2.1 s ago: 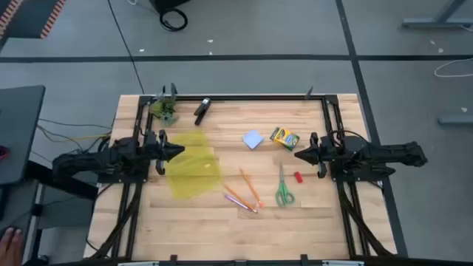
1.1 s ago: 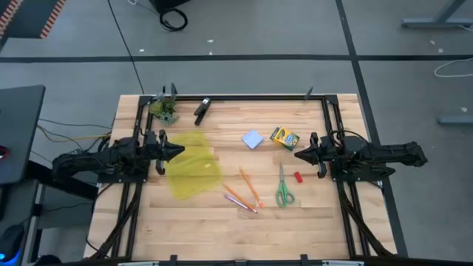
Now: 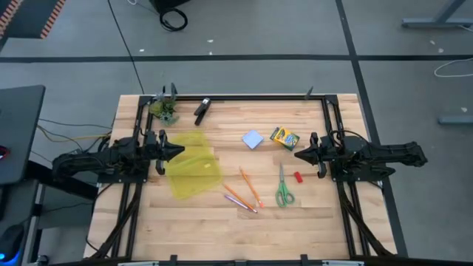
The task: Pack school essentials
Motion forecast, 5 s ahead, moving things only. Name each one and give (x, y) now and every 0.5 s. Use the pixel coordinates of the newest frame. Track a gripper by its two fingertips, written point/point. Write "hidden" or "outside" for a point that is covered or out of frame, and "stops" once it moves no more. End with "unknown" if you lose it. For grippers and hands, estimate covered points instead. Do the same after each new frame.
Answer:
robot's left gripper: (185, 148)/(185, 150) (185, 148)/(185, 149) (184, 148)/(184, 149) (181, 144)/(181, 145) (187, 159)/(187, 160) (192, 168)/(191, 169) (196, 172)/(196, 174) (201, 180)/(201, 182) (211, 186)/(210, 188) (218, 191)/(218, 194) (226, 194)/(226, 197)

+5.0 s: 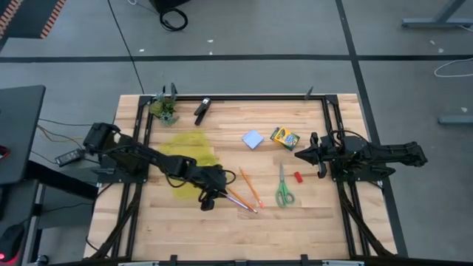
robot's left gripper: (226, 194)/(226, 197) (232, 198)/(231, 201) (231, 200)/(231, 203) (235, 201)/(234, 206) (237, 202)/(236, 207) (238, 201)/(237, 206) (239, 199)/(238, 204) (237, 203)/(236, 206) (235, 205)/(235, 206) (236, 197)/(236, 198) (233, 192)/(233, 193)

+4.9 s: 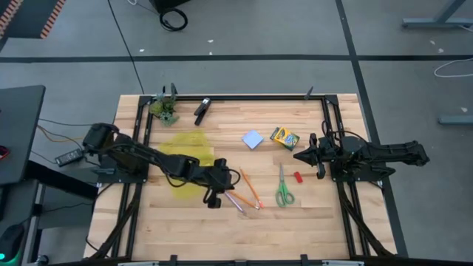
robot's left gripper: (233, 189)/(233, 190) (237, 204)/(236, 210) (245, 211)/(241, 218) (246, 211)/(242, 216) (244, 213)/(243, 214) (245, 210)/(244, 211) (242, 204)/(241, 205) (240, 196)/(239, 198) (234, 183)/(234, 185) (223, 174)/(223, 175) (213, 162)/(213, 164)

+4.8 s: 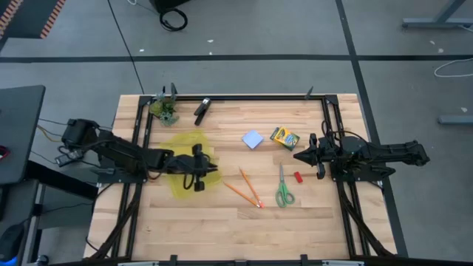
robot's left gripper: (217, 167)/(217, 168) (207, 158)/(208, 159) (208, 161)/(209, 163) (207, 162)/(207, 163) (204, 160)/(206, 164) (206, 159)/(207, 162) (212, 155)/(213, 158) (217, 156)/(218, 159) (222, 170)/(222, 173) (227, 169)/(226, 171) (234, 175)/(233, 178)

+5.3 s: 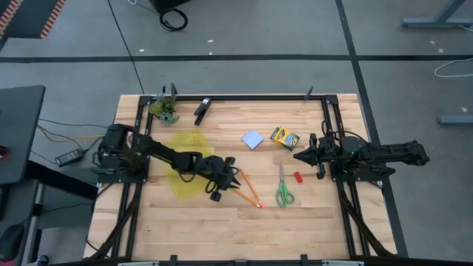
robot's left gripper: (240, 185)/(239, 188) (244, 192)/(241, 198) (247, 195)/(245, 199) (249, 199)/(246, 202) stops

